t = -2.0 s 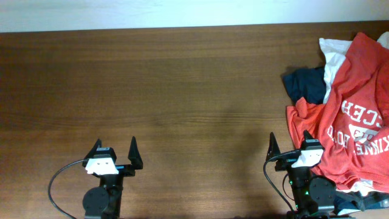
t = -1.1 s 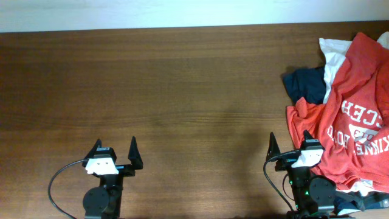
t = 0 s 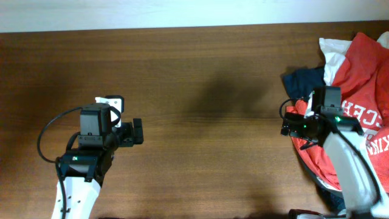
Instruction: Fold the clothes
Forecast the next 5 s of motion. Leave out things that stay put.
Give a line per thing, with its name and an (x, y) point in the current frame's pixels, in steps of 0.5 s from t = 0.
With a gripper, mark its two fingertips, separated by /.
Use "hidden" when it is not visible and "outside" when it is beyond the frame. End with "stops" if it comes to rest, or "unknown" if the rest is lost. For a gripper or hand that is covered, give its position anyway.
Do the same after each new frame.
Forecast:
red soccer t-shirt: (353, 122) (353, 122) (353, 120) (349, 119) (346, 117) (345, 117) (345, 117) (345, 117) (345, 117) (341, 112) (317, 94)
robot's right gripper: (286, 126)/(315, 133) (280, 125)/(300, 129) (299, 121)/(299, 121) (294, 97)/(294, 97) (273, 128)/(285, 129) (278, 135)/(278, 135) (290, 119)/(290, 119) (259, 128)/(267, 126) (258, 126)/(263, 125) (269, 105)/(269, 105) (203, 85)/(203, 85)

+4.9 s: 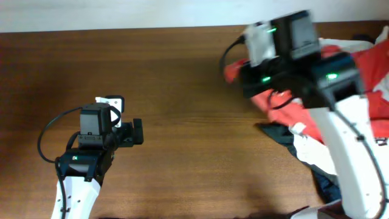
red soccer t-shirt: (325, 91) (285, 106) (228, 110) (148, 100) (136, 100) (136, 100) (135, 100) (130, 101) (127, 102) stops
robot's left gripper: (107, 124)/(139, 123) (112, 124)/(143, 123) (162, 148)/(184, 136) (44, 98)/(62, 79) (112, 146)/(126, 134) (112, 146)/(122, 138) (122, 143)/(129, 139) (66, 138)/(66, 138) (71, 149)/(97, 130) (91, 152)/(107, 139) (108, 144)/(108, 144)
robot's right gripper: (239, 73)/(239, 73) (150, 112)/(173, 95) (244, 98)/(274, 97) (246, 100)/(276, 99) stops

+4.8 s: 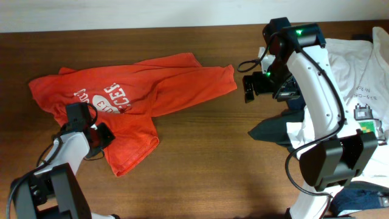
red soccer t-shirt: (126, 103) (125, 104) (123, 105) (123, 105) (124, 105) (126, 99) (142, 95) (151, 59) (159, 41) (178, 93) (174, 95)
robot's left gripper: (105, 143)/(107, 141) (59, 144)/(59, 144) (67, 148)/(67, 148) (67, 148)/(67, 148) (67, 148)/(67, 148) (72, 121)/(72, 121) outside outside (71, 70)/(71, 70) (100, 149)/(100, 149) (83, 118)/(83, 118)
robot's right gripper: (246, 101)/(277, 100) (228, 92)/(254, 92) (216, 99)/(236, 99) (218, 98)/(229, 98) (225, 99)/(230, 99) (241, 76)/(241, 76) (332, 47)/(333, 47) outside (296, 59)/(296, 59) (282, 144)/(283, 144) (278, 108)/(279, 108)

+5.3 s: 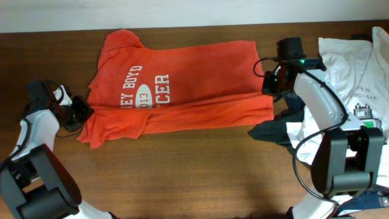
red soccer t-shirt: (175, 90) (175, 90) (175, 90) (176, 88) (175, 89) (170, 91) (168, 92) (168, 92) (168, 92) (169, 93) (171, 99)
robot's left gripper: (93, 111)/(93, 111) (85, 105)/(106, 91) (136, 130)/(143, 130) (112, 110)/(140, 111) (81, 140)/(93, 133) (71, 148)/(76, 146) (95, 132)/(108, 123) (93, 135)/(110, 128) (109, 113)/(109, 113) (75, 128)/(100, 114) (87, 143)/(106, 132)
robot's right gripper: (272, 90)/(272, 90) (263, 102)/(272, 104) (263, 117)/(270, 118) (263, 118)/(270, 119) (264, 121)/(271, 122) (265, 128)/(272, 129) (258, 126)/(269, 128) (269, 137)/(283, 141) (268, 137)/(283, 142) (264, 122)/(281, 128) (256, 123)/(265, 125)

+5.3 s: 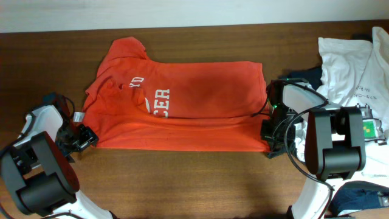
red soccer t-shirt: (173, 103) (173, 103) (174, 102) (174, 102) (174, 101) (174, 101) (172, 106) (170, 112) (171, 114) (171, 118) (177, 122)
robot's left gripper: (76, 162)/(95, 148) (83, 137)/(102, 124) (86, 137)/(106, 124) (86, 137)/(106, 124) (102, 138)/(122, 127) (103, 142)/(123, 131) (95, 148)/(115, 136) (78, 170)/(97, 153) (66, 156)/(84, 140) (74, 164)/(78, 161) (68, 165)/(84, 150)
robot's right gripper: (272, 150)/(273, 150) (262, 118)/(272, 120) (263, 110)/(263, 110) (239, 116)/(241, 116) (206, 127)/(208, 125) (237, 102)/(243, 102) (258, 128)/(266, 128) (263, 152)/(271, 153) (259, 126)/(270, 127) (265, 153)/(265, 153) (272, 158)/(285, 160)

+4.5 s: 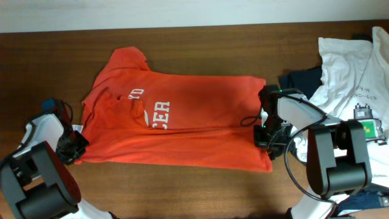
red soccer t-shirt: (171, 118) (177, 122) (178, 126) (175, 130) (173, 133) (173, 133) (173, 134) (174, 135) (176, 149) (175, 155) (175, 155)
robot's left gripper: (74, 164)/(78, 161) (68, 165)/(84, 150) (79, 164)/(80, 164) (65, 174)/(72, 163) (78, 79)/(105, 74) (106, 72)/(124, 70) (113, 70)/(113, 70) (112, 87)/(112, 87) (104, 126)/(104, 126) (103, 161)/(103, 161) (107, 161)/(107, 161)
robot's right gripper: (265, 153)/(265, 153) (272, 158)/(285, 160) (272, 158)/(285, 160) (270, 148)/(289, 150) (269, 126)/(294, 130) (268, 125)/(292, 129) (253, 88)/(278, 91) (258, 87)/(258, 87) (277, 118)/(278, 118) (281, 145)/(284, 145) (264, 156)/(274, 158)

